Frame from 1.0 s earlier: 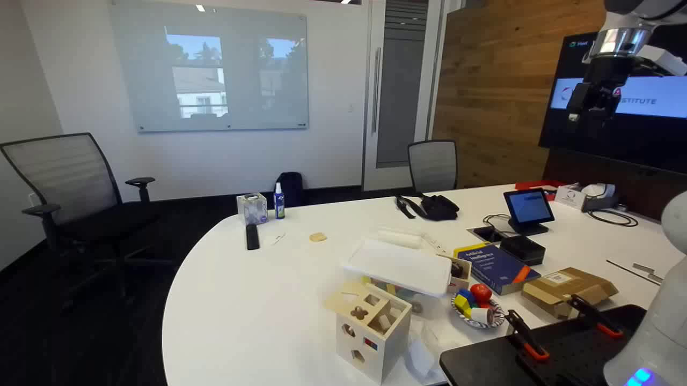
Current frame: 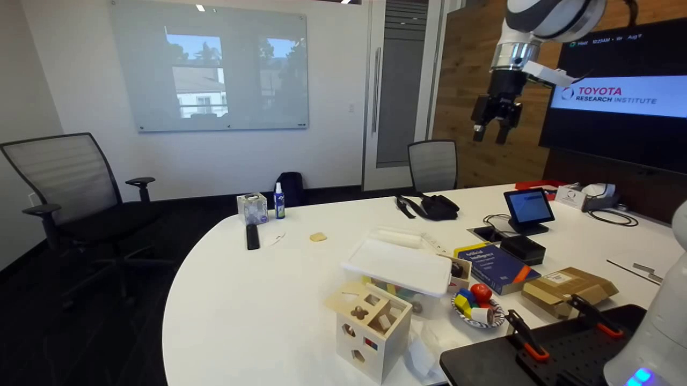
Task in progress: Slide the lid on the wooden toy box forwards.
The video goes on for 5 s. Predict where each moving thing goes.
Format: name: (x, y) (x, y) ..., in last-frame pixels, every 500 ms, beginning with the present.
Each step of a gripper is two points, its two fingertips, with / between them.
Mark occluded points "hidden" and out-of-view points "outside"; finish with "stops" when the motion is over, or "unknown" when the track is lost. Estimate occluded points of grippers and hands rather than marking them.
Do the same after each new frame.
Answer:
gripper: (497, 144)/(477, 141) (442, 166)/(420, 168) (404, 193)/(380, 197) (392, 201)/(368, 204) (388, 207)/(365, 212) (367, 229)/(343, 237) (351, 251)/(327, 260) (346, 268)/(322, 277) (342, 276)/(318, 285) (338, 276)/(314, 285) (336, 282)/(312, 292)

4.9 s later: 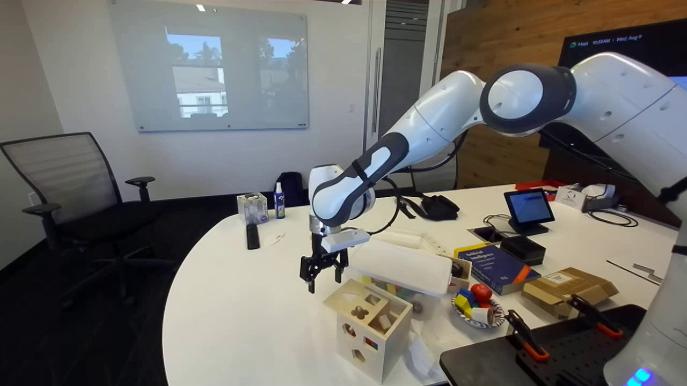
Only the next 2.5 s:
wooden sliding lid with shape cutouts: (355, 302) (355, 302) (361, 306) (372, 312) (376, 314) (378, 315)
gripper: (336, 281)/(312, 290) (335, 289)/(309, 299) (337, 302)/(309, 310) (344, 307)/(315, 314) (350, 306)/(320, 314) (348, 292)/(317, 298)

